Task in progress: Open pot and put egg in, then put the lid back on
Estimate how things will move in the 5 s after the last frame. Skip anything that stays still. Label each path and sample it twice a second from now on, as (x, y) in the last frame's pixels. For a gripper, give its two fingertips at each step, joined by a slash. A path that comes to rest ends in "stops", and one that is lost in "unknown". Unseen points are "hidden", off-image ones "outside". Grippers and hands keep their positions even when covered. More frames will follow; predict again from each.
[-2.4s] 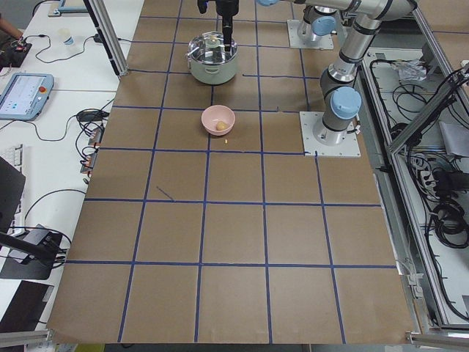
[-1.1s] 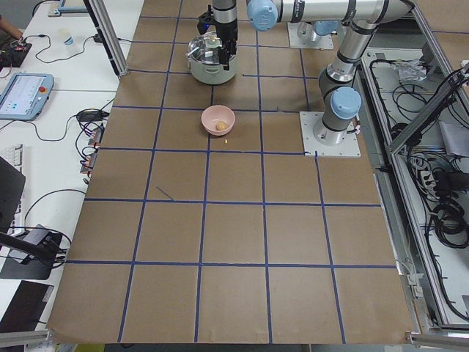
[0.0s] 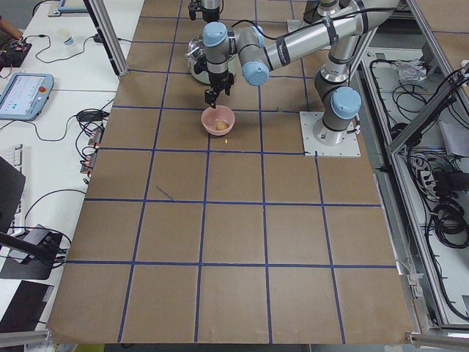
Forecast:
glass pot lid: (213, 48) (213, 39) (213, 31) (213, 23) hidden hidden hidden hidden hidden hidden hidden
robot's left gripper: (215, 106)/(227, 94) (210, 119)/(225, 109) (212, 122)/(227, 113) (213, 123)/(229, 114) (214, 124)/(231, 116) (211, 126)/(227, 118) (210, 126)/(226, 118) (211, 126)/(227, 119) (212, 127)/(227, 120) stops
robot's right gripper: (212, 48)/(212, 36) (212, 48)/(212, 38) (212, 46)/(212, 40) (211, 29)/(212, 23) outside outside stops

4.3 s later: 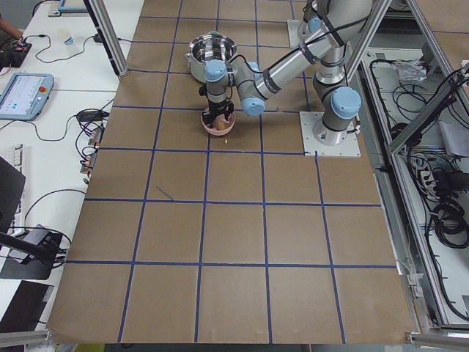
brown egg: (221, 125) (221, 125) (221, 125) (220, 125) (219, 124) (217, 118) (210, 100) (208, 79) (209, 60) (212, 57) (215, 54)
robot's left gripper: (212, 127)/(226, 120) (213, 128)/(226, 121) (215, 129)/(226, 124) (217, 129)/(225, 125) (216, 128)/(224, 124) (213, 124)/(221, 120) (205, 108)/(213, 103) (202, 86)/(207, 80) (204, 62)/(207, 55) (210, 54)/(211, 48) (213, 56)/(214, 50)

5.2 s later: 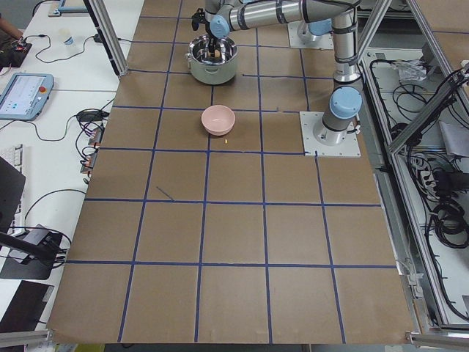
brown egg: (216, 54) (214, 59) (212, 62) (214, 63) (216, 63) hidden hidden hidden hidden hidden hidden
robot's left gripper: (213, 57)/(214, 51) (207, 53)/(210, 43) (210, 57)/(212, 43) (230, 48)/(232, 34) (233, 44)/(236, 30) (232, 45)/(235, 30) (234, 45)/(235, 30) (234, 45)/(235, 30) stops
robot's right gripper: outside outside outside (212, 18)/(211, 13) (210, 40)/(209, 34) (212, 45)/(210, 39) stops

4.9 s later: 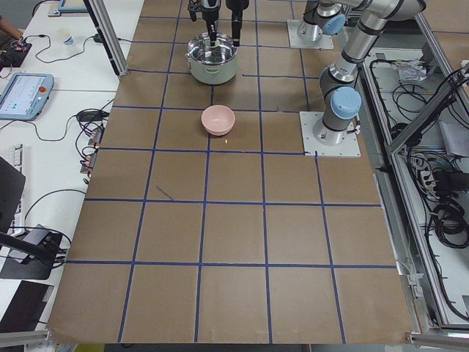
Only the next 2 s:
robot's left gripper: (236, 47)/(238, 32) (240, 49)/(241, 34) (242, 50)/(241, 36) (237, 52)/(238, 38) (232, 56)/(233, 42)
robot's right gripper: (213, 46)/(211, 40) (213, 45)/(211, 38) (213, 35)/(210, 23) outside outside

